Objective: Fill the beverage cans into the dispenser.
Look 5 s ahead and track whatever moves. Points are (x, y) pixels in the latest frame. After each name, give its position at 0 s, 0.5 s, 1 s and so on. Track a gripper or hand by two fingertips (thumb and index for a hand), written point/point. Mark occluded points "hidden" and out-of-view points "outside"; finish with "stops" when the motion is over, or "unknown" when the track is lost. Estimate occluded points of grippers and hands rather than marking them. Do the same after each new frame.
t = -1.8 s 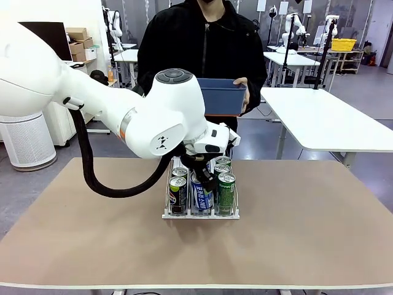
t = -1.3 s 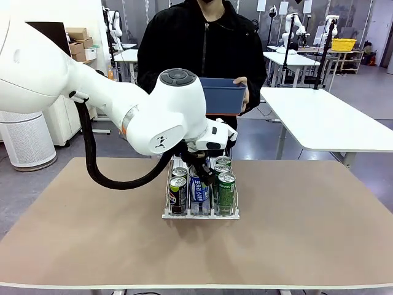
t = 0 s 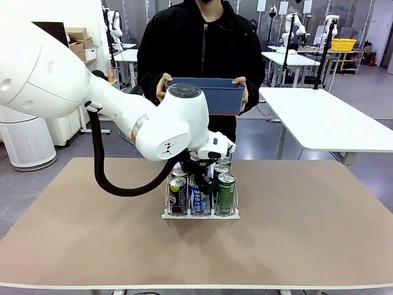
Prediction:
robot's left gripper: (203, 196)/(194, 185) (206, 194)/(194, 182) (206, 179)/(188, 164) (207, 178)/(189, 162) (207, 177)/(189, 161) (206, 173)/(189, 156) (185, 144)/(169, 131) (135, 92)/(119, 82) (124, 44)/(107, 35) (125, 42)/(108, 33) (132, 30)/(116, 27)

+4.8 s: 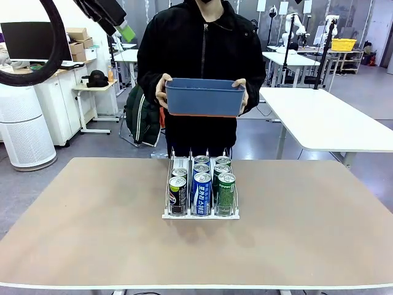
black Pepsi can: (200, 96) (200, 96) (200, 96) (200, 96) (200, 95) (199, 99) (199, 86) (189, 66) (164, 35) (131, 53) (129, 61)
human hand on the left: (172, 80)/(167, 96) (172, 80)/(167, 97) (172, 80)/(167, 97) (172, 80)/(167, 97) (176, 63)/(182, 67) (193, 94)/(200, 95) (194, 82)/(200, 88) (188, 66)/(190, 71) (174, 42)/(162, 40) (148, 58)/(127, 63) (145, 65)/(124, 70)
robot's left gripper: (131, 39)/(115, 33) (125, 21)/(113, 19) (120, 7)/(110, 5) (122, 4)/(111, 2) stops

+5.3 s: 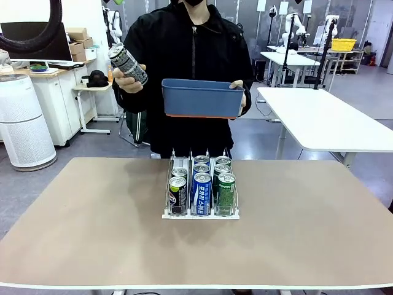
black Pepsi can: (128, 65) (134, 64) (140, 66) (140, 68) (137, 69) stops
human hand on the left: (146, 68)/(123, 74) (151, 67)/(130, 73) (158, 69)/(136, 75) (157, 70)/(136, 77) (155, 70)/(133, 77) (153, 71)/(130, 77) (152, 71)/(130, 77) (152, 71)/(130, 77) (152, 70)/(130, 77) stops
robot's left gripper: (122, 4)/(111, 2) (122, 4)/(111, 2) (122, 4)/(111, 2) (110, 14)/(99, 8) (114, 31)/(104, 23) (128, 43)/(118, 34) (134, 56)/(121, 44) (134, 60)/(121, 49) (135, 60)/(120, 49) (136, 65)/(121, 54) (140, 66)/(125, 56)

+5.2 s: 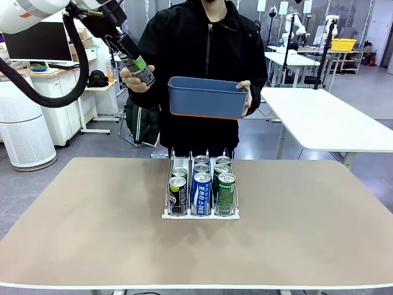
blue plastic bin: (208, 98) (207, 98) (206, 97) (206, 97) (206, 98) (206, 98) (206, 97) (205, 96) (200, 96) (197, 96) (201, 95)
human hand on the left: (154, 68)/(131, 75) (153, 68)/(130, 75) (154, 69)/(131, 76) (152, 72)/(129, 78) (152, 73)/(129, 79) (152, 73)/(129, 79) (152, 73)/(128, 79) (153, 66)/(119, 82) (145, 69)/(112, 85) (138, 73)/(110, 85) (153, 79)/(148, 103)
human hand on the right: (236, 87)/(246, 106) (236, 87)/(246, 105) (235, 86)/(245, 105) (235, 86)/(245, 105) (235, 87)/(245, 105) (235, 87)/(245, 105) (235, 86)/(245, 105) (234, 85)/(244, 104) (228, 85)/(238, 103) (225, 85)/(235, 103) (230, 84)/(239, 102)
robot's left gripper: (142, 68)/(127, 59) (142, 70)/(133, 64) (141, 69)/(136, 66) (141, 71)/(132, 66) stops

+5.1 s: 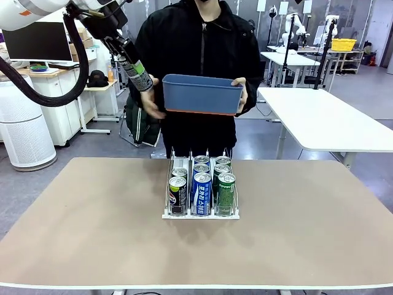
black Pepsi can: (135, 72) (141, 83) (153, 104) (163, 115) (167, 117) (174, 132) (179, 162) (179, 177) (180, 181) (178, 185) (172, 191)
human hand on the left: (158, 81)/(161, 109) (166, 79)/(169, 105) (169, 81)/(172, 107) (171, 78)/(171, 105) (174, 78)/(172, 105) (174, 79)/(172, 105) outside outside outside outside (175, 77)/(173, 106)
robot's left gripper: (141, 72)/(132, 67) (147, 81)/(138, 76) (160, 108)/(152, 99) (163, 114)/(159, 103) (168, 119)/(163, 108) (184, 138)/(178, 126) (185, 166)/(177, 154) (187, 183)/(175, 171) (187, 184)/(175, 173) (186, 188)/(174, 176) (173, 200)/(162, 188)

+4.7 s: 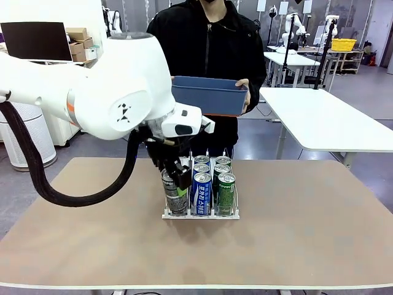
black Pepsi can: (178, 196) (178, 196) (178, 196) (178, 196) (178, 193) (179, 189) (179, 184) (179, 180) (178, 183) (177, 187) (177, 188)
black Pepsi can: hidden (180, 188) (180, 188) (180, 188) (180, 185) (180, 182) (180, 178) (181, 174) (181, 176) stops
robot's left gripper: (181, 193)/(172, 184) (172, 199)/(161, 186) (179, 196)/(166, 185) (179, 197)/(166, 186) (181, 197)/(169, 187) (181, 196)/(169, 187) (180, 190)/(167, 182) (180, 186)/(168, 179) (184, 194)/(172, 188) (186, 195)/(173, 190) (188, 193)/(169, 184)

